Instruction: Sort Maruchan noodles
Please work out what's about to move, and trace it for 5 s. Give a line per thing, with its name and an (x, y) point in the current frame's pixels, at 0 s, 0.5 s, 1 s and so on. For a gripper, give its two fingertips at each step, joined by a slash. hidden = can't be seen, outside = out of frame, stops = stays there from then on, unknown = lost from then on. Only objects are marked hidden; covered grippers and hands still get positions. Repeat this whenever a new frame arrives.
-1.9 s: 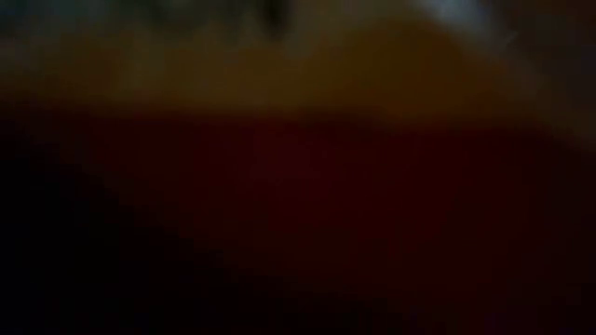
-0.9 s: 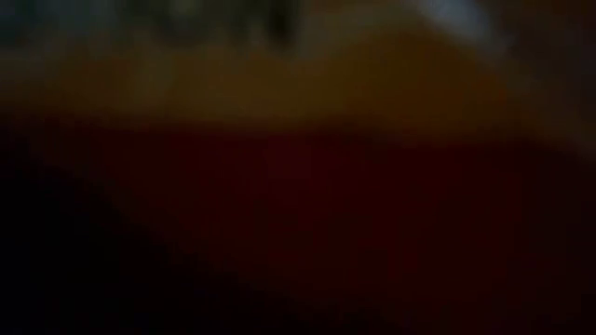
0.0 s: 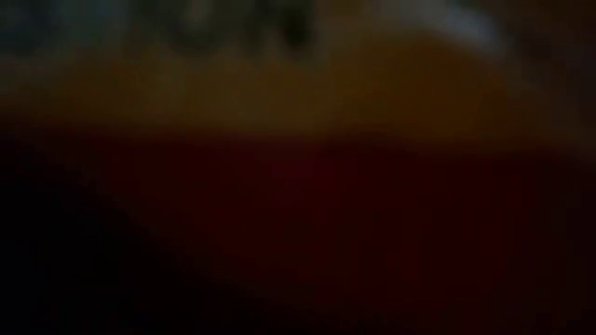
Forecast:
robot's left gripper: (379, 15)/(379, 14) (349, 61)/(349, 61) (350, 97)/(350, 97) (357, 134)/(357, 134) (352, 144)/(352, 144) (336, 135)/(336, 135) (336, 141)/(336, 141) (334, 138)/(334, 138) (368, 139)/(370, 141) (359, 113)/(364, 112) (339, 143)/(343, 142)
robot's right gripper: (484, 16)/(502, 30) (507, 25)/(525, 36) (499, 57)/(520, 62) (487, 58)/(515, 65) (485, 57)/(514, 65) (482, 61)/(512, 69) (481, 62)/(511, 69) (479, 62)/(509, 70) (479, 63)/(509, 71) (465, 57)/(494, 67) (442, 66)/(471, 74)

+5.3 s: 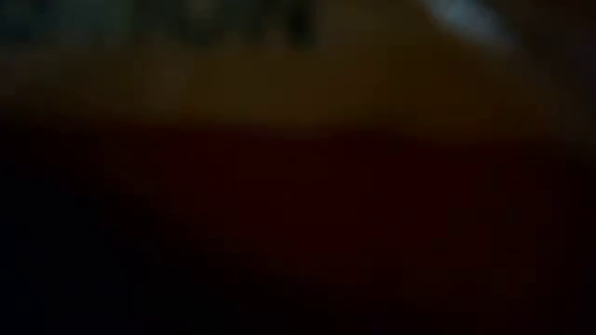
robot's left gripper: (354, 163)/(356, 163) (357, 156)/(358, 155) (335, 144)/(337, 142) (332, 147)/(333, 145) (323, 150)/(325, 148) (324, 150)/(326, 148) (321, 99)/(322, 95) (320, 24)/(320, 17) outside outside outside
robot's right gripper: (432, 70)/(461, 78) (406, 120)/(430, 122) (390, 145)/(411, 146) (420, 172)/(436, 164) (378, 154)/(394, 154) (414, 163)/(429, 155) (380, 146)/(396, 147) (368, 161)/(384, 168) (361, 116)/(374, 125) (395, 117)/(403, 125) (428, 149)/(437, 154)

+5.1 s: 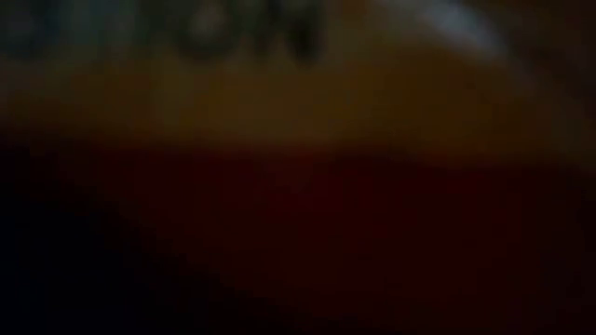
red Maruchan roast beef ramen packet: (306, 191) (306, 190) (307, 195) (307, 194) (307, 191) (308, 189) (307, 216) (306, 253) (313, 234) stops
robot's left gripper: outside outside outside outside outside outside outside outside outside (209, 31)/outside (246, 147)/(269, 56)
robot's right gripper: (427, 153)/(437, 156) (412, 179)/(428, 179) (398, 173)/(416, 176) (371, 81)/(382, 106) outside/(432, 61) outside/(400, 74) (255, 73)/(287, 144) (317, 194)/(343, 196) (415, 46)/(458, 97) (413, 128)/(497, 204) (351, 175)/(450, 270)

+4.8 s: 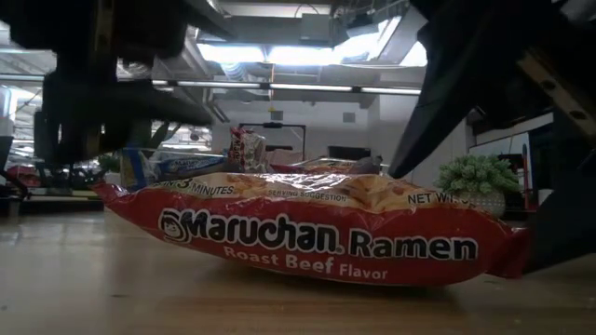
red Maruchan roast beef ramen packet: (315, 230) (311, 233) (270, 232) (284, 220) (302, 148) (320, 129) (320, 148) (321, 159) stops
robot's left gripper: (212, 104)/(232, 27) (245, 176)/(269, 73) (245, 202)/(271, 111) (269, 85)/outside outside outside outside outside outside outside (176, 68)/(178, 44)
robot's right gripper: (383, 154)/(483, 250) (323, 179)/(415, 273) (310, 198)/(376, 262) (336, 214)/(339, 217) (333, 135)/(333, 135) (343, 112)/(343, 113) (340, 142)/(347, 146) (340, 93)/(369, 113) outside outside/(428, 11) (450, 38)/(442, 70)

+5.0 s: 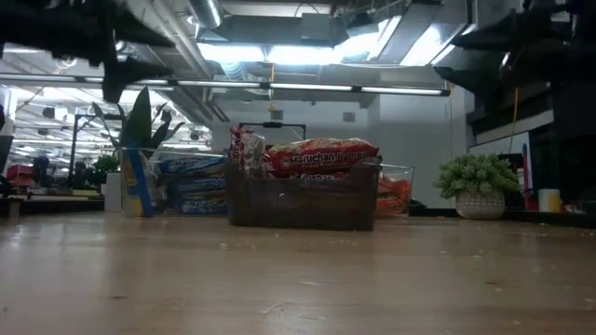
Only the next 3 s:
robot's left gripper: (176, 68)/(178, 44) (165, 97)/(163, 73) stops
robot's right gripper: (450, 38)/(442, 70) (464, 61)/(450, 91) (457, 99)/(451, 127) stops

